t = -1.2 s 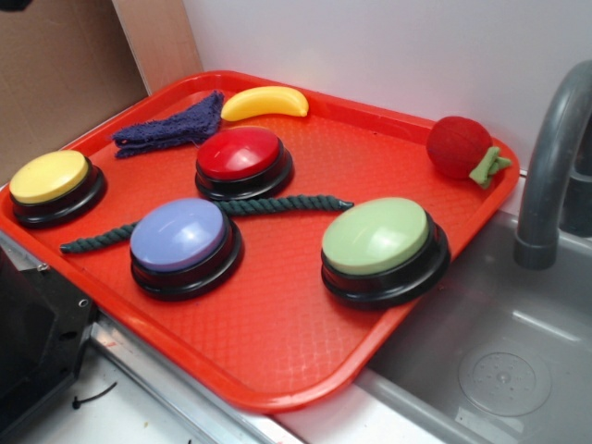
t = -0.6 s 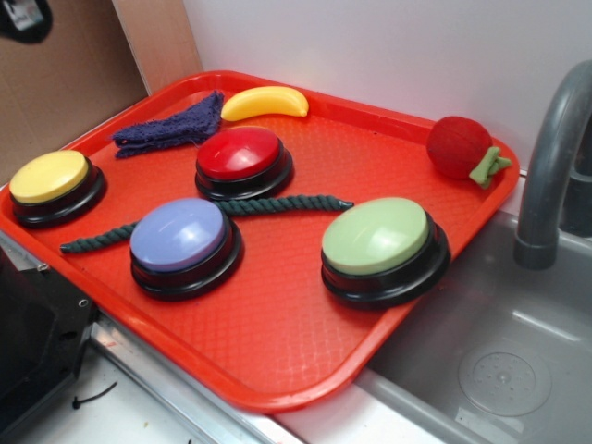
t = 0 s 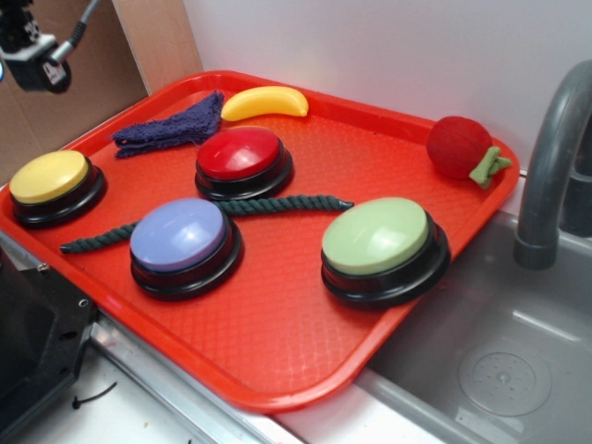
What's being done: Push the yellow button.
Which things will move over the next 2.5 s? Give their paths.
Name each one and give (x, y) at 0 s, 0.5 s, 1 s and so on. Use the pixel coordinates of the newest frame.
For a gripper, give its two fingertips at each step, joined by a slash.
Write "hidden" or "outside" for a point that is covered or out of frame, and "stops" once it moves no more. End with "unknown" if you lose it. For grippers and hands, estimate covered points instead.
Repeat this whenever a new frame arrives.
robot's right gripper: (5, 83)/(60, 88) (31, 135)/(83, 146) (39, 159)/(87, 172) (44, 160)/(92, 174) (31, 140)/(81, 153) (32, 112)/(83, 125)

